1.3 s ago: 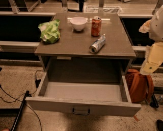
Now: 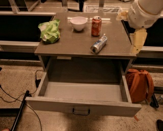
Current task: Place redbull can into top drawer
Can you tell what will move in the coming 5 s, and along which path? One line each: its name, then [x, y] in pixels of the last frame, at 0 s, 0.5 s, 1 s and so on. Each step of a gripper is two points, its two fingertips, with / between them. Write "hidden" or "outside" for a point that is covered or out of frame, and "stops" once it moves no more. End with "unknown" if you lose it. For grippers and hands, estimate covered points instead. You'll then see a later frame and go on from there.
silver and blue Red Bull can: [99, 45] [98, 44] [98, 45] [98, 45] [98, 46] [102, 46] [111, 45] [113, 46] [111, 53] [107, 62] [105, 67]
robot gripper with yellow fingers: [117, 19]/[133, 55] [100, 30]/[123, 53] [92, 35]/[114, 53] [90, 39]/[108, 53] [91, 42]/[103, 53] [94, 43]/[103, 53] [104, 39]/[112, 51] [107, 38]/[111, 51] [107, 44]/[109, 57] [106, 52]/[105, 65] [105, 58]/[103, 70]

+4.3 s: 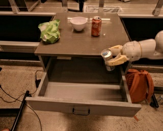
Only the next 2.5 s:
silver and blue Red Bull can: [108, 60] [106, 65] [104, 70] [102, 75] [102, 78] [103, 79]
robot gripper with yellow fingers: [106, 51]/[106, 63] [105, 56]/[104, 68] [104, 62]/[102, 73] [103, 67]/[100, 78] [103, 70]/[100, 80] [104, 71]/[101, 81]

